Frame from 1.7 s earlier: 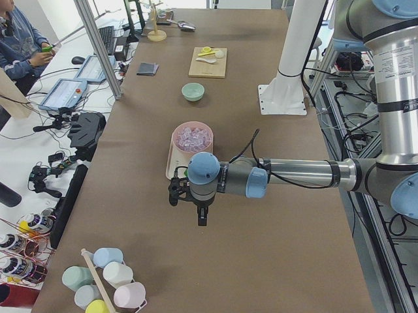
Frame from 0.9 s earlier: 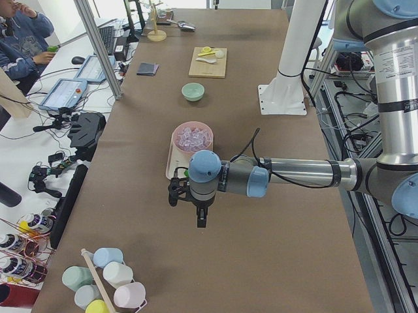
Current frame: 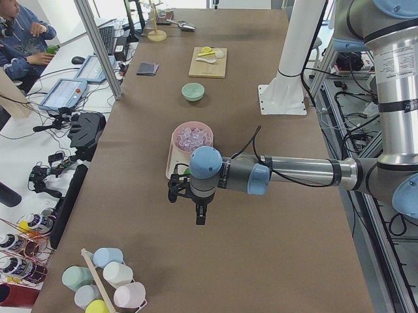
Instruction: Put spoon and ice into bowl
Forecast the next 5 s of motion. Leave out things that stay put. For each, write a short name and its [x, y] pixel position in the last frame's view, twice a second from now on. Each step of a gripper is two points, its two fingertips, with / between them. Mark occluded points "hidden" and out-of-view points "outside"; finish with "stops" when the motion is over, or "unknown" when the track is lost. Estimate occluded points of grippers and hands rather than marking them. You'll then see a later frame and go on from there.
robot's left gripper: [200, 219]/[202, 196] [200, 219]/[201, 196] [199, 218]/[201, 195] [197, 217]/[200, 193] [192, 213]/[196, 190] [178, 196]/[181, 174] [175, 174]/[176, 155] [174, 160]/[174, 142] [175, 153]/[174, 136] stops
robot's right gripper: [217, 8]/[215, 3] [216, 8]/[215, 3] [216, 7]/[214, 3] [218, 8]/[215, 5] [216, 7]/[214, 5] [208, 15]/[209, 13] [204, 38]/[206, 34] [205, 53]/[207, 47] [201, 59]/[203, 54] [201, 60]/[203, 55] [202, 60]/[203, 59]

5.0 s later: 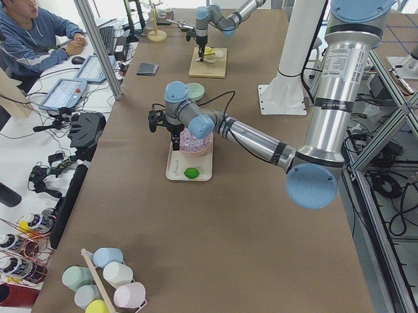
white spoon: [208, 60] hidden hidden hidden hidden [189, 89] stops
robot's left gripper: [175, 149]/[175, 133] [176, 145]/[176, 128] [180, 138]/[179, 122] [181, 137]/[180, 121] [184, 132]/[184, 117] [188, 133]/[189, 119] [184, 135]/[188, 123] [186, 133]/[192, 122] [183, 135]/[192, 126] stops
robot's right gripper: [202, 60]/[203, 59] [198, 64]/[199, 62] [191, 74]/[192, 73] [185, 81]/[186, 80] [183, 83]/[186, 81] [179, 80]/[187, 75] [183, 71]/[190, 66] [185, 59]/[191, 54] [187, 54]/[192, 50] [190, 47]/[195, 41] [191, 44]/[195, 38]

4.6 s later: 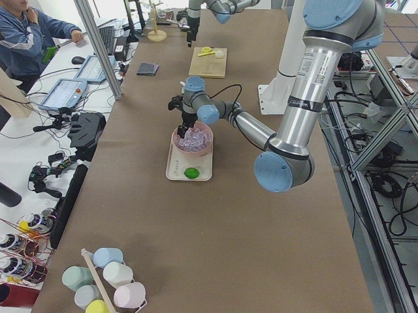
clear ice cube: [186, 133] [186, 133] [186, 133] [185, 131] [186, 119] [189, 105] [192, 90] hidden hidden hidden [194, 95]
robot's left gripper: [182, 137]/[191, 128] [181, 138]/[190, 128] [183, 137]/[189, 130] [186, 134]/[190, 129] [182, 122]/[186, 116] [187, 100]/[189, 94] [191, 88]/[192, 83] [191, 87]/[192, 79] [184, 90]/[186, 79] [174, 119]/[182, 106] [170, 174]/[183, 159]
robot's right gripper: [190, 46]/[195, 40] [192, 43]/[196, 37] [192, 41]/[196, 35] [193, 40]/[196, 35] [192, 36]/[196, 31] [195, 29]/[197, 24] [199, 17]/[200, 13] [202, 15]/[203, 10] [201, 14]/[202, 9] [201, 10]/[202, 5] [204, 5]/outside

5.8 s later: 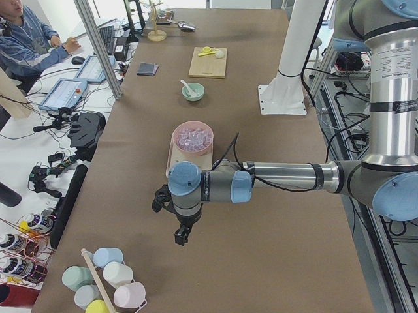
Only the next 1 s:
robot's left gripper: [185, 239]/[197, 217] [182, 239]/[193, 216] [178, 229]/[190, 206]

